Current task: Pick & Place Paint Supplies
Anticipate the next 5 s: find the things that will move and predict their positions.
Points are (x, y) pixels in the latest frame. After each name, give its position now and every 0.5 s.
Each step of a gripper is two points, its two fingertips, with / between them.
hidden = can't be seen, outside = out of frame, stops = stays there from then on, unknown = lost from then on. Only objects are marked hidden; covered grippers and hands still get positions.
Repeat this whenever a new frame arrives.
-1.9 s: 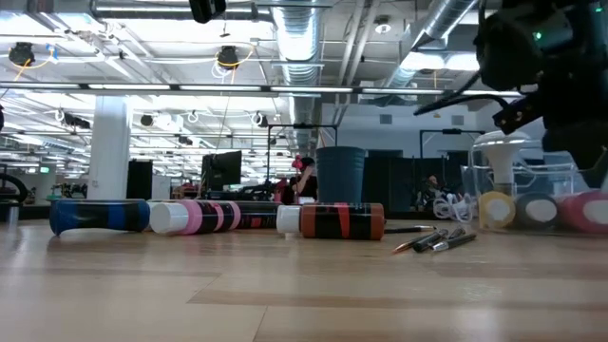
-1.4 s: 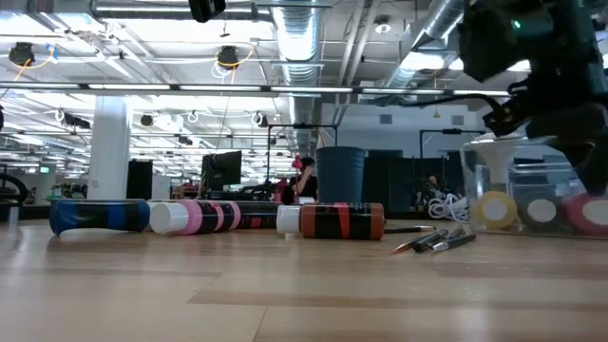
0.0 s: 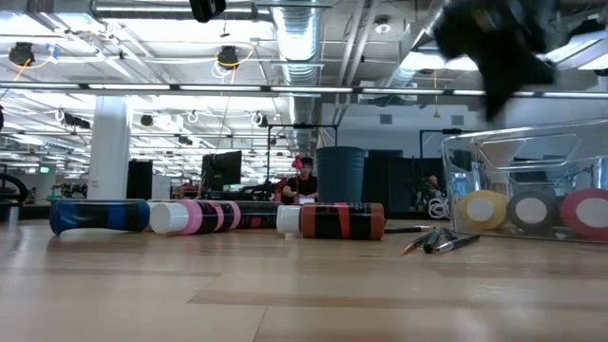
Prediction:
robot's left gripper: outside (282, 2)/(282, 2) outside outside outside outside outside outside outside outside outside
robot's right gripper: (482, 120)/(482, 120) outside outside outside outside outside outside (368, 69)/(373, 76) (380, 159)/(384, 161) (371, 179)/(377, 181) (389, 196)/(392, 196)

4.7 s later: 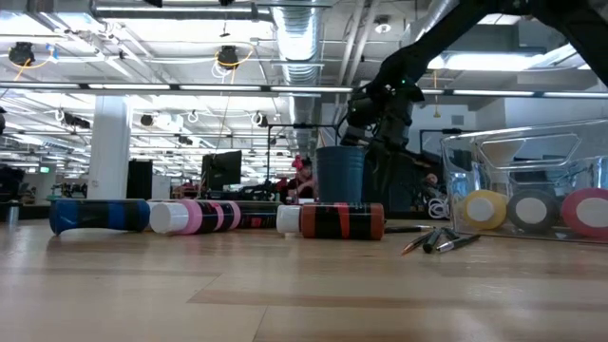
thin dark paintbrush: (397, 223) (397, 223) (397, 223) (397, 223) (397, 223) (397, 223) (397, 223) (398, 221) (382, 181) (364, 109) (346, 111)
robot's right gripper: (378, 190)/(382, 191) (387, 198)/(397, 200) (377, 198)/(396, 202) (377, 203)/(391, 206) (373, 217)/(396, 221) (374, 218)/(390, 222) (385, 222)/(390, 223) (390, 221)/(390, 221) (377, 176)/(377, 176) (367, 74)/(367, 74) (338, 63)/(338, 63)

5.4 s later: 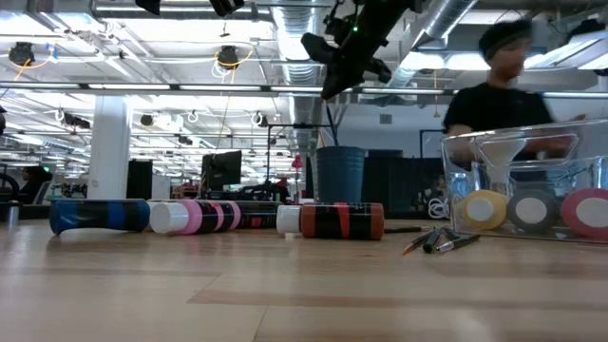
thin dark paintbrush: (333, 128) (331, 146) (330, 164) (330, 171) stops
robot's left gripper: outside outside outside outside outside outside outside outside (295, 48)/(295, 48) (318, 36)/(318, 36) (321, 26)/(321, 26)
robot's right gripper: (324, 95)/(324, 95) (340, 109)/(343, 109) (329, 93)/(338, 95) (322, 39)/(331, 46) (312, 16)/(320, 25) (312, 16)/(320, 25) (312, 17)/(320, 26) (342, 35)/(349, 44) (443, 38)/(444, 48) (457, 35)/(457, 45) (460, 109)/(464, 113)

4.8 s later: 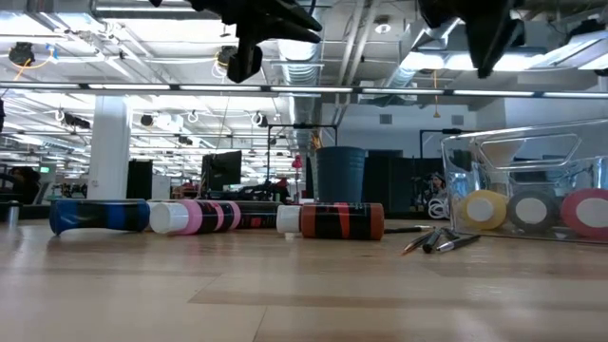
clear plastic bin: (540, 182) (540, 182) (540, 182) (550, 183) (552, 183) (555, 183) (562, 183) stops
yellow paint bottle: (483, 210) (483, 210) (483, 210) (494, 210) (496, 210) (499, 210) (506, 210) (513, 210) (519, 210) (525, 211) (528, 211)
black paint bottle: (533, 211) (533, 211) (533, 211) (546, 211) (548, 211) (550, 211) (556, 212) (562, 212) (569, 213) (575, 213) (579, 214)
red paint bottle: (589, 213) (589, 213) (589, 213) (598, 213) (599, 213) (601, 213) (603, 213) (605, 214) hidden hidden hidden
robot's left gripper: (320, 32)/(320, 32) (323, 18)/(323, 18) (324, 13)/(324, 13) (325, 4)/(325, 3) (326, 1)/(326, 1) (327, 3)/(327, 3) (328, 1)/(328, 1) outside outside outside outside
robot's right gripper: (474, 71)/(479, 79) (448, 136)/(450, 137) (391, 99)/(393, 102) (440, 162)/(441, 162) (498, 150)/(498, 150) (437, 88)/(437, 88) (428, 161)/(428, 161) (493, 179)/(493, 179) (509, 154)/(509, 154) (390, 34)/(390, 34) outside

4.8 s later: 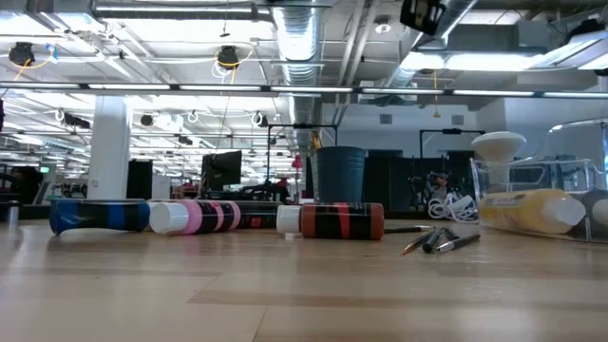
clear plastic bin: (562, 186) (562, 186) (562, 186) (562, 186) (562, 186) (562, 186) (568, 180) (577, 171) (572, 164) (513, 167) (454, 169)
yellow paint bottle: (528, 211) (528, 211) (528, 211) (528, 211) (528, 211) (528, 211) (533, 211) (540, 212) (536, 213) (483, 211) (431, 210)
black paint bottle: (579, 214) (579, 214) (579, 214) (579, 214) (579, 214) (579, 214) (586, 214) (596, 214) (604, 214) hidden hidden
robot's right gripper: outside outside outside (525, 51)/(525, 51) outside outside outside outside (561, 137)/(561, 137) (313, 133)/(313, 133) (248, 61)/(248, 61)

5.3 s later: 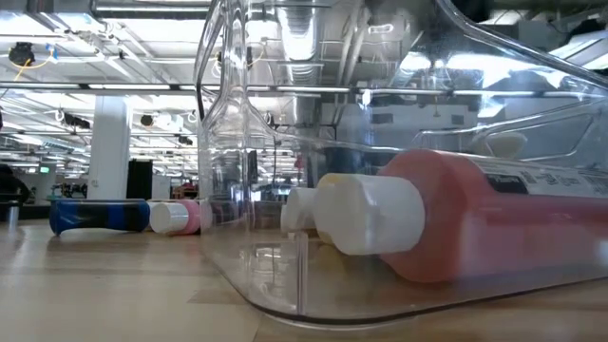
clear plastic bin: (418, 171) (392, 171) (327, 171) (259, 173) (220, 178) (192, 182) (165, 185) stops
red paint bottle: (489, 216) (469, 216) (412, 216) (273, 214) (193, 213) (153, 213) (117, 213) stops
robot's left gripper: outside outside outside (240, 47)/(240, 47) (225, 73)/(225, 73) (224, 74)/(224, 74) (206, 88)/(206, 87) (134, 160)/(134, 160) (226, 84)/(226, 84) (242, 121)/(242, 121) (253, 171)/(253, 171)
robot's right gripper: (433, 73)/(433, 73) (556, 137)/(556, 137) (512, 149)/(512, 149) (463, 121)/(463, 121) (458, 85)/(458, 85) (410, 111)/(410, 111) (368, 95)/(368, 95) (353, 25)/(353, 25) outside outside outside

